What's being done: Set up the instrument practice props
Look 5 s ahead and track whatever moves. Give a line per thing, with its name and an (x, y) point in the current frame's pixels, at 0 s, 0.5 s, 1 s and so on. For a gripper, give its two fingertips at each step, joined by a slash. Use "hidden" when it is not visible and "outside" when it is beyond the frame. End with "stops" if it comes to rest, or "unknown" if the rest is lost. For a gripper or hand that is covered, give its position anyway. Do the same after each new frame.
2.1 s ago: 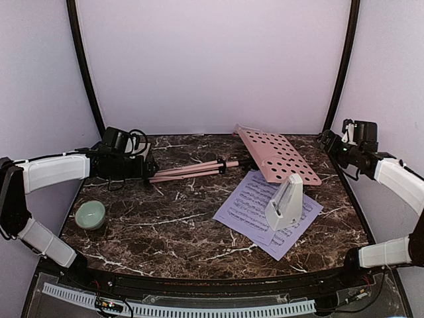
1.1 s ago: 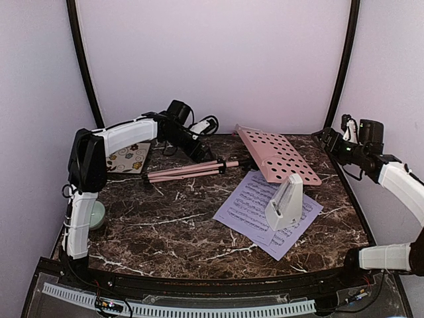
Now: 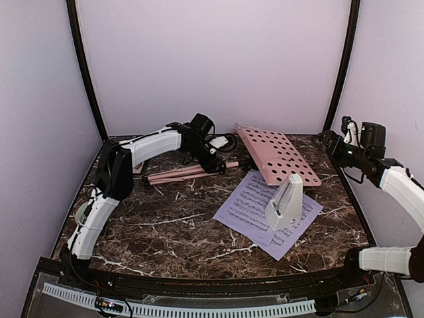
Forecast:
pink music stand: (250, 160) (251, 159) (252, 158) (252, 158) (252, 158) (252, 158) (251, 157) (245, 138) (233, 101) (217, 69) (200, 64)
robot's left gripper: (214, 162)/(222, 172) (215, 170)/(222, 178) (214, 171)/(222, 178) (209, 168)/(217, 176) (206, 170)/(214, 178) (204, 167)/(212, 176) (200, 168)/(208, 177) (194, 157)/(204, 165) (167, 143)/(180, 150) (156, 145)/(170, 153) (155, 143)/(169, 150)
robot's right gripper: (312, 138)/(326, 150) (312, 138)/(326, 150) (270, 118)/(287, 123) (252, 155)/(267, 153) (248, 158)/(258, 156) (251, 161)/(254, 160) (254, 159)/(254, 159) (249, 145)/(250, 145) (230, 113)/(230, 112) (206, 96)/(206, 96) (187, 86)/(188, 85)

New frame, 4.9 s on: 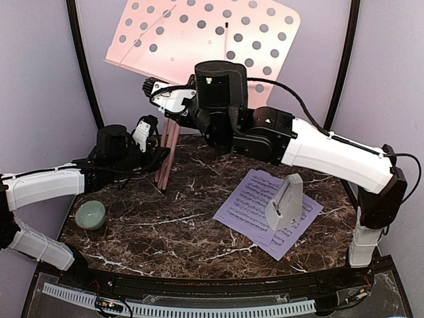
pink music stand: (200, 64) (202, 63) (199, 66) (196, 68) (198, 66) (205, 64) (204, 65) (195, 67) (195, 70) (193, 71) (190, 71)
robot's left gripper: (155, 143)/(169, 151) (153, 144)/(167, 151) (155, 142)/(169, 150) (152, 138)/(166, 146) (159, 133)/(172, 139) (165, 136)/(178, 143) (179, 148)/(188, 155) (180, 164)/(185, 172) (173, 164)/(189, 187) (165, 163)/(182, 176) (168, 156)/(177, 163)
robot's right gripper: (189, 86)/(189, 86) (188, 83)/(188, 83) (187, 89)/(187, 89) (184, 92)/(184, 92) (185, 92)/(185, 91) (186, 87)/(186, 87) (187, 88)/(187, 88) (182, 95)/(182, 94) (183, 100)/(184, 100) (181, 100)/(181, 99) (176, 101)/(176, 100)

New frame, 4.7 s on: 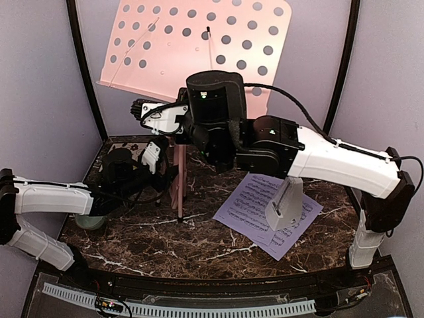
pink music stand: (192, 71) (188, 72) (184, 72) (184, 72) (184, 69) (184, 70) (185, 70) (188, 70) (188, 70) (184, 68) (189, 68)
robot's left gripper: (168, 156)/(181, 167) (166, 156)/(180, 167) (159, 153)/(169, 161) (170, 153)/(175, 156) (177, 156)/(180, 157) stops
robot's right gripper: (180, 99)/(181, 99) (174, 101)/(174, 101) (174, 99)/(174, 99) (173, 101)/(173, 100) (168, 102)/(176, 75) (138, 115)/(167, 64) (180, 204)/(199, 174) (188, 182)/(204, 173) (187, 169)/(200, 163) (186, 165)/(191, 162) (192, 166)/(195, 165)

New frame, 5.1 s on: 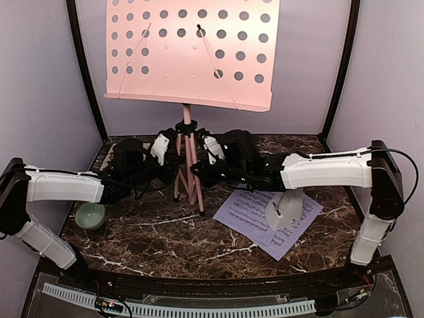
pink music stand: (191, 68) (188, 69) (186, 69) (183, 71) (178, 75) (172, 77) (172, 77) (172, 77) (172, 75) (172, 72) (171, 69)
robot's left gripper: (179, 155)/(182, 157) (178, 157)/(180, 159) (175, 159)/(177, 162) (174, 162)/(177, 165) (168, 168)/(170, 170) (160, 165)/(163, 168) (160, 166)/(162, 168) (160, 166)/(163, 168) (161, 165)/(163, 168) (162, 166)/(164, 168) (163, 162)/(166, 164)
robot's right gripper: (193, 168)/(196, 167) (195, 175)/(198, 173) (201, 179)/(204, 177) (201, 184)/(204, 183) (198, 188)/(201, 186) (213, 183)/(225, 174) (204, 178)/(218, 169) (186, 166)/(196, 157) (191, 161)/(193, 158) (192, 158)/(194, 155) (191, 155)/(197, 145)

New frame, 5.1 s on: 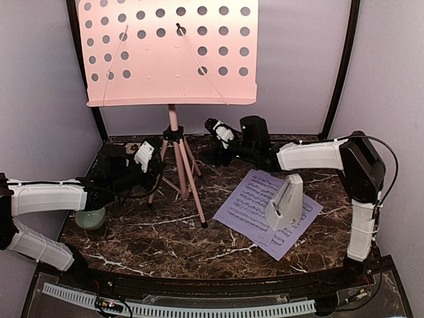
pink music stand: (170, 68) (171, 68) (171, 68) (171, 68) (170, 65) (169, 62) (173, 58) (180, 54) (181, 53) (192, 52) (195, 52)
robot's left gripper: (163, 162)/(166, 165) (164, 162)/(167, 164) (163, 162)/(166, 164) (163, 162)/(166, 164) (161, 164)/(164, 166) (163, 158)/(166, 161) (168, 140)/(171, 143) (172, 136)/(174, 138) (172, 137)/(174, 139) (181, 134)/(183, 136) (183, 135)/(186, 137)
robot's right gripper: (200, 154)/(210, 140) (204, 161)/(217, 149) (194, 207)/(207, 197) (195, 206)/(201, 201) (206, 207)/(208, 205) (214, 195)/(216, 193) (213, 175)/(215, 173) (215, 167)/(217, 166) (214, 167)/(216, 165) (222, 166)/(224, 165) (224, 168)/(226, 166)

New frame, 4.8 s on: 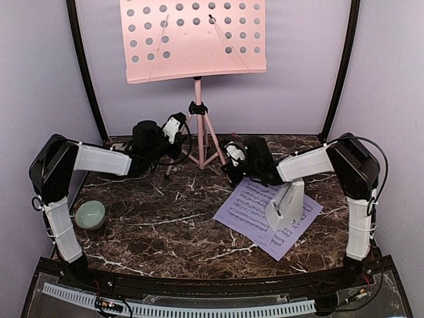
white metronome: (286, 204) (286, 204) (286, 204) (286, 204) (286, 204) (285, 204) (291, 193) (301, 174) (305, 162) stops
robot's left gripper: (183, 135)/(185, 137) (179, 131)/(188, 138) (165, 122)/(183, 133) (164, 131)/(183, 142) (165, 141)/(183, 153) (164, 141)/(183, 153) (167, 143)/(185, 154) (183, 153)/(198, 166) (231, 188)/(239, 203) (236, 204)/(243, 217) (235, 218)/(241, 230)
robot's right gripper: (223, 168)/(226, 166) (220, 157)/(230, 150) (218, 138)/(238, 129) (256, 144)/(281, 142) (279, 168)/(303, 172) (275, 186)/(296, 186) (286, 181)/(303, 180) (298, 143)/(313, 144) (304, 143)/(318, 144) (300, 134)/(316, 135) (296, 127)/(317, 128)

